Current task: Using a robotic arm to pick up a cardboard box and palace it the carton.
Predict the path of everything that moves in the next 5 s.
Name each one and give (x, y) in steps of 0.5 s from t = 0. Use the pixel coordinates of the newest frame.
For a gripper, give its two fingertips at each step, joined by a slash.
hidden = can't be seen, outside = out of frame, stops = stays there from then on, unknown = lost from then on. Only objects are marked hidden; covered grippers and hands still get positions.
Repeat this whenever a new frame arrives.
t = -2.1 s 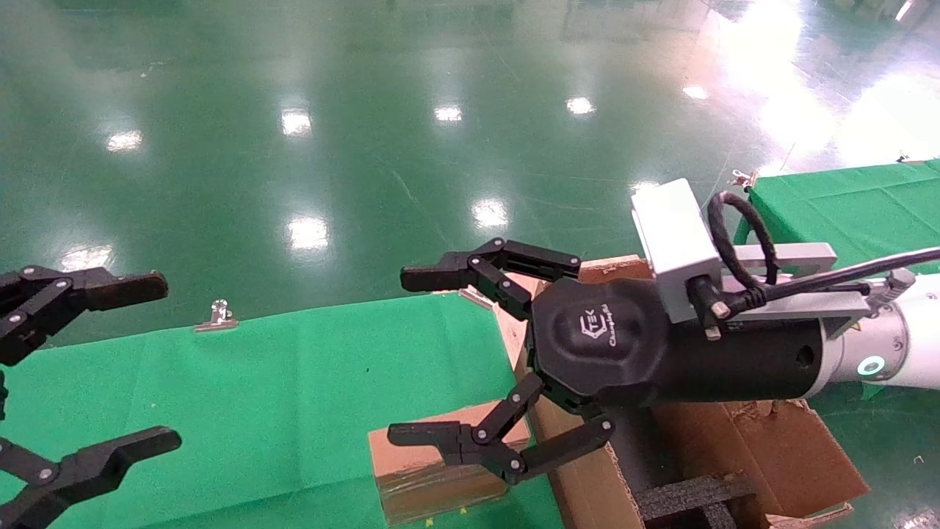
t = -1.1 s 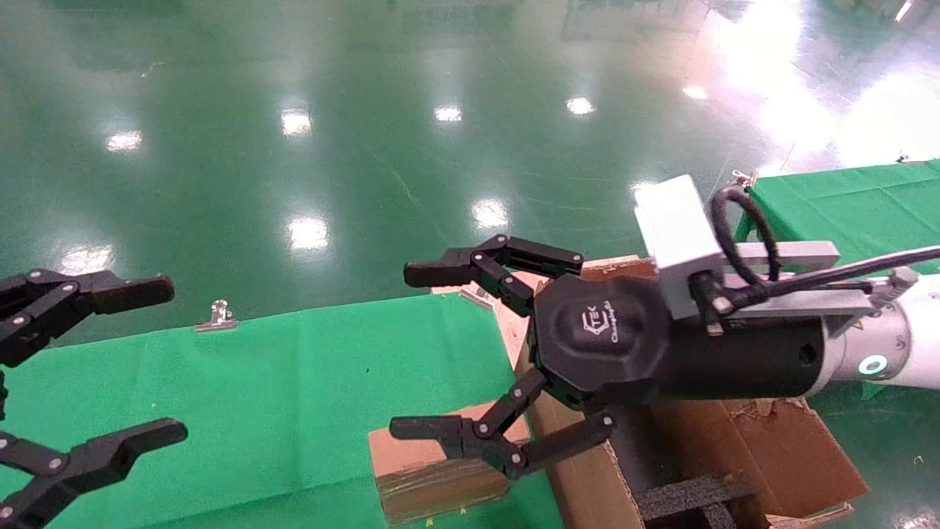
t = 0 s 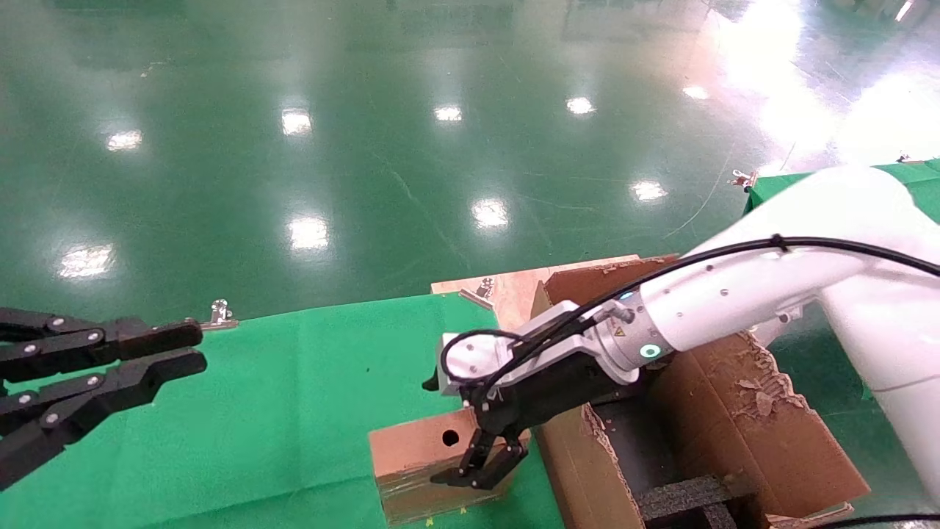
small brown cardboard box: (446, 463) (446, 462) (445, 462) (445, 461) (439, 426) (422, 339) (450, 259) (563, 282) (676, 305) (744, 321) (747, 327)
robot's left gripper: (83, 394)/(80, 359) (84, 380)/(83, 372) (84, 383)/(83, 368) (80, 406)/(76, 350) (60, 445)/(53, 326) (45, 465)/(39, 317) stops
robot's right gripper: (440, 474)/(432, 400) (463, 468)/(446, 400) (460, 464)/(444, 398) (454, 458)/(442, 409) (445, 439)/(440, 415) (424, 347)/(420, 330) (419, 220)/(416, 202) (529, 205)/(527, 189) (682, 255)/(682, 240) (749, 311)/(750, 298) (745, 306)/(750, 297)

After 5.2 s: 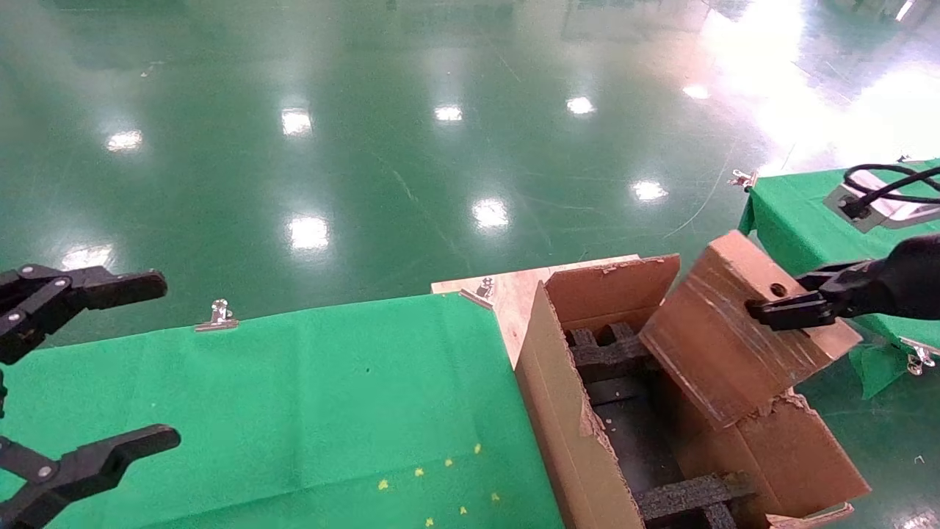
small brown cardboard box: (748, 329) (754, 344) (760, 359) (757, 371) (741, 381) (724, 393) (710, 401) (702, 408) (694, 414) stops
robot's right gripper: (750, 307)/(757, 301) (748, 314)/(757, 311) (767, 331)/(776, 329) (768, 347)/(778, 345) (750, 357)/(759, 355) (726, 373)/(734, 371) (708, 382)/(716, 380) (695, 395)/(702, 393) (682, 403)/(689, 401) (678, 406)/(686, 404) (676, 397)/(695, 390)

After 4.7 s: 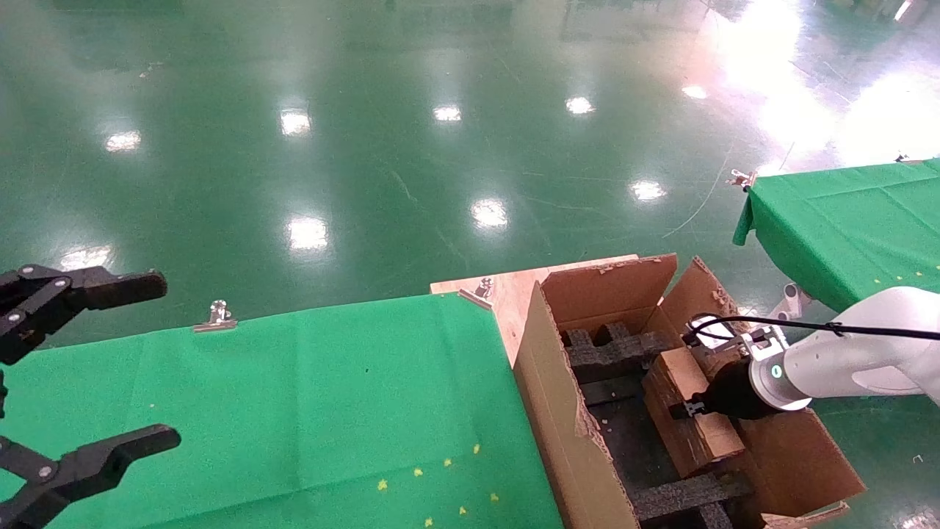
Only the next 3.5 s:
robot's right gripper: (678, 404)/(689, 401) (675, 384)/(701, 375) (660, 305)/(700, 290) (569, 222)/(610, 204) (513, 208)/(550, 193) (472, 236)/(507, 208) (419, 282)/(448, 231) (391, 336)/(411, 255)

